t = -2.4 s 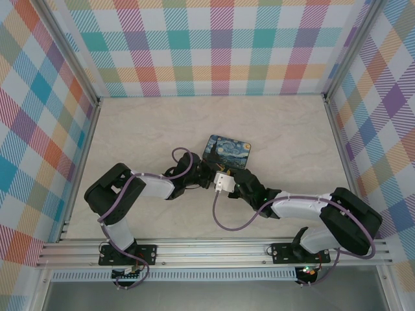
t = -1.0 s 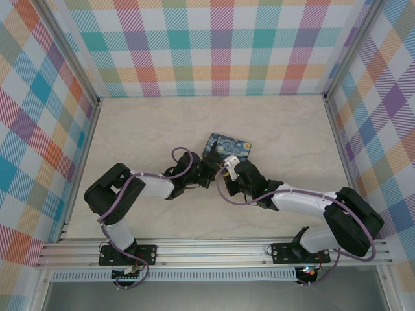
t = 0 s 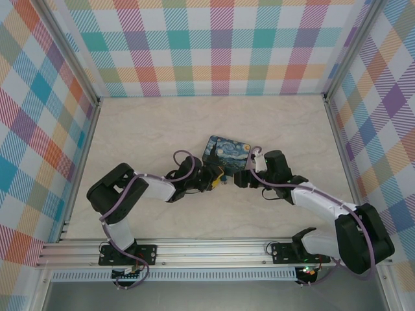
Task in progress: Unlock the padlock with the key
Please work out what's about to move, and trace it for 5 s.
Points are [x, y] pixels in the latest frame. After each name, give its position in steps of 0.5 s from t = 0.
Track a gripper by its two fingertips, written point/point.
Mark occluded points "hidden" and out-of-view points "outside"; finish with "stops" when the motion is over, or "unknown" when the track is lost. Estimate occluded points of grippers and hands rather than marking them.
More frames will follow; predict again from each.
Starry Night tin box: [226, 157] [226, 157] [223, 156] [218, 155] stops
robot's left gripper: [219, 179]/[223, 173] [192, 166]/[204, 154] [194, 157]/[208, 145] [197, 162]/[211, 151] [188, 157]/[202, 146] [206, 140]/[217, 132] [211, 143]/[221, 135] stops
robot's right gripper: [235, 177]/[247, 175] [237, 167]/[253, 169] [230, 153]/[245, 156] [225, 149]/[238, 150] [235, 156]/[253, 150] [225, 188]/[240, 177] [219, 181]/[231, 171] [224, 177]/[230, 172] [229, 174]/[231, 173] [226, 177]/[234, 170] [219, 178]/[228, 170]

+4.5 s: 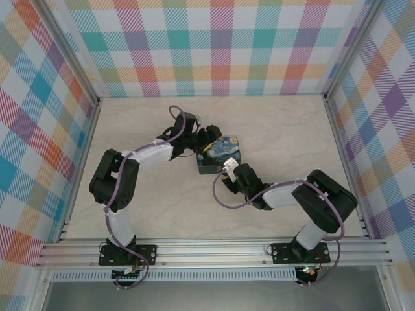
Starry Night tin box: [219, 155] [219, 154] [219, 154] [219, 154] [222, 155] [221, 156] [220, 157] [217, 157] [211, 156] [206, 156] [206, 156]
small blue padlock with key: hidden hidden [220, 174] [220, 174] [222, 175] [221, 175] [223, 175] [227, 178] [231, 185] [235, 192] [234, 203]
robot's left gripper: [211, 145]/[221, 136] [211, 144]/[221, 136] [211, 144]/[221, 136] [211, 144]/[221, 136] [214, 146]/[223, 139] [213, 149]/[221, 141] [212, 149]/[220, 141] [211, 152]/[219, 144] [208, 152]/[216, 144] [197, 147]/[207, 137] [185, 144]/[198, 132]
robot's right gripper: [226, 177]/[234, 170] [219, 178]/[228, 170] [223, 179]/[230, 173] [222, 176]/[230, 173] [224, 175]/[230, 175] [223, 173]/[227, 174] [227, 173]/[227, 173] [232, 170]/[233, 170] [238, 170]/[239, 170] [237, 189]/[238, 189] [236, 202]/[238, 202]

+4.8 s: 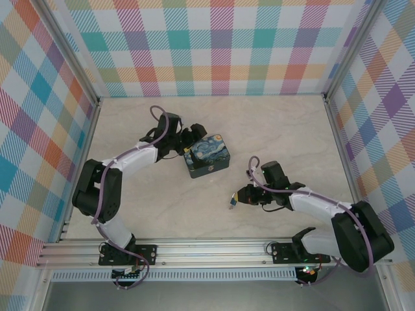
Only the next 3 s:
robot's left gripper: [191, 144]/[204, 133] [171, 145]/[186, 132] [138, 158]/[155, 144] [127, 166]/[148, 156] [125, 158]/[147, 152] [130, 159]/[152, 156] [129, 158]/[151, 155]
robot's right gripper: [236, 198]/[237, 198] [237, 195]/[242, 197] [258, 163]/[274, 164] [281, 157]/[303, 161] [276, 150]/[298, 151] [273, 148]/[294, 147] [273, 148]/[293, 148]

